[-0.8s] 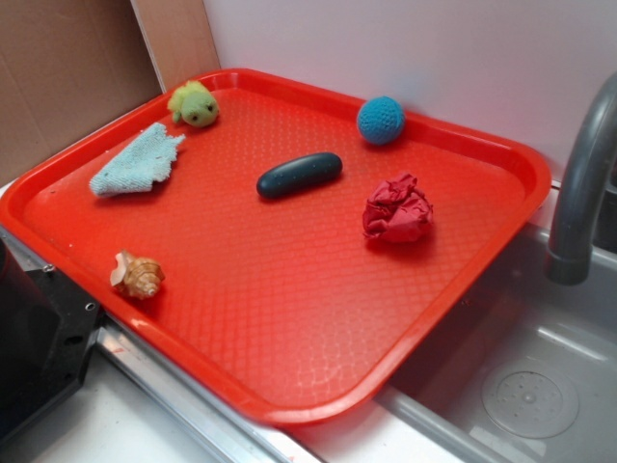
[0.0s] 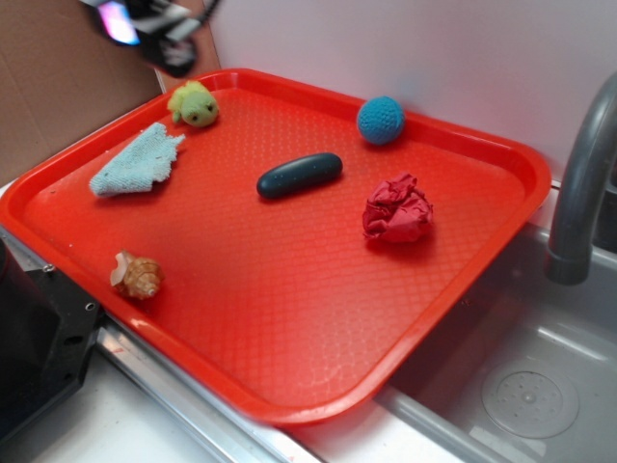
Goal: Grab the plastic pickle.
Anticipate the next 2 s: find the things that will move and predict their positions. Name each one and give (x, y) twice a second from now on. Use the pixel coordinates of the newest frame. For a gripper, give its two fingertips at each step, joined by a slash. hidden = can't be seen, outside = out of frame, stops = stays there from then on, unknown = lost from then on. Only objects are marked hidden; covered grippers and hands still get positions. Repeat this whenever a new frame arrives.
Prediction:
dark green plastic pickle: (300, 176) (300, 176) (300, 176) (275, 157) (150, 66)
robot's right gripper: (142, 51)/(188, 73) (238, 130)/(273, 156) (281, 169)/(308, 203) (294, 178)/(317, 204) (170, 95)/(197, 110)

